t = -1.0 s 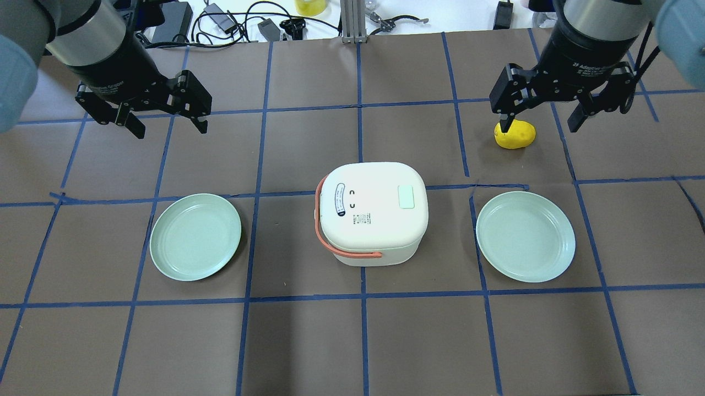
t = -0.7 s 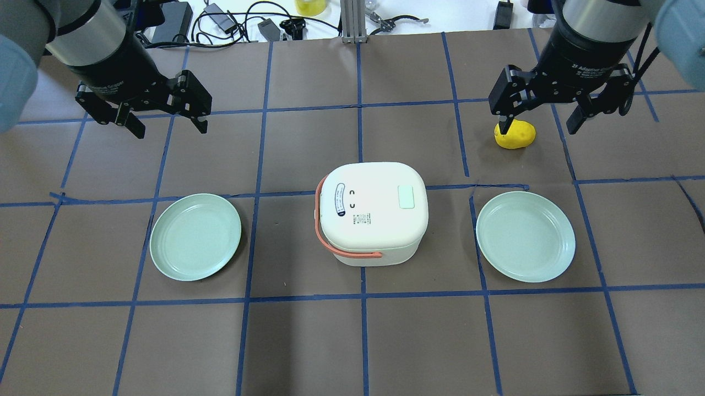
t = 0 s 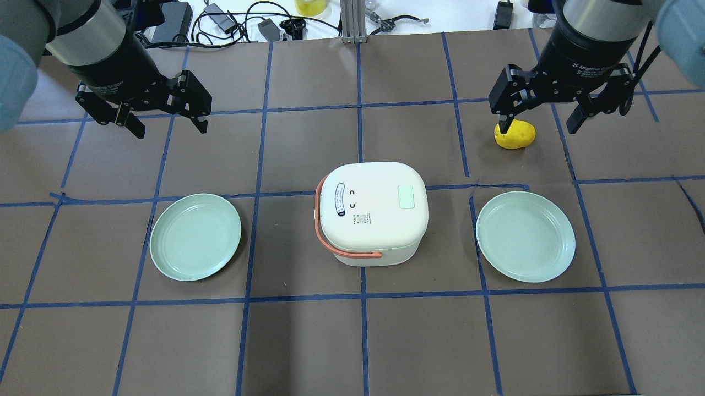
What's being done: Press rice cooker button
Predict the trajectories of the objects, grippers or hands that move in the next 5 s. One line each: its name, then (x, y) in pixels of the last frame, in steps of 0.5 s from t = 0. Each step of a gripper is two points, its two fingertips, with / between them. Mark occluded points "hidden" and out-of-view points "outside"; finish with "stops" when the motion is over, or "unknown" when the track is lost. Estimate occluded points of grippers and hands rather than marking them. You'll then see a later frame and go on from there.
robot's right gripper: (505, 128)/(568, 128) (507, 123)/(571, 123) (506, 127)/(571, 127) (500, 135)/(542, 137) (495, 150)/(496, 150) (449, 164)/(449, 164) (425, 183)/(425, 183) (413, 198)/(413, 198) (410, 202)/(410, 202) stops

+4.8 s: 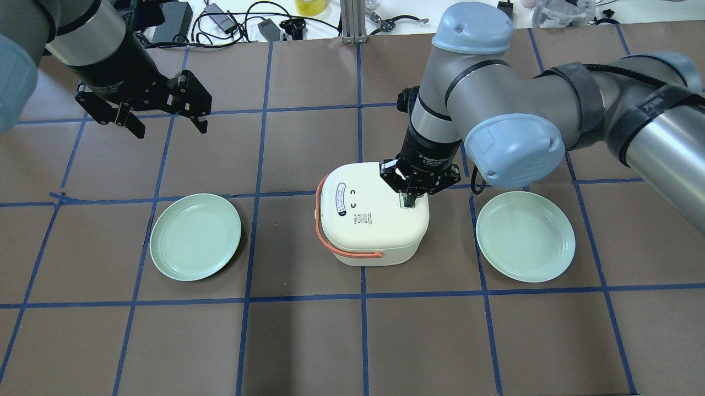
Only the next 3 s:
robot's right gripper: (409, 202)/(409, 202) (409, 200)/(409, 200) (401, 164)/(420, 167) (412, 122)/(470, 129) (460, 108)/(520, 111) (498, 106)/(560, 107) (501, 106)/(563, 107)

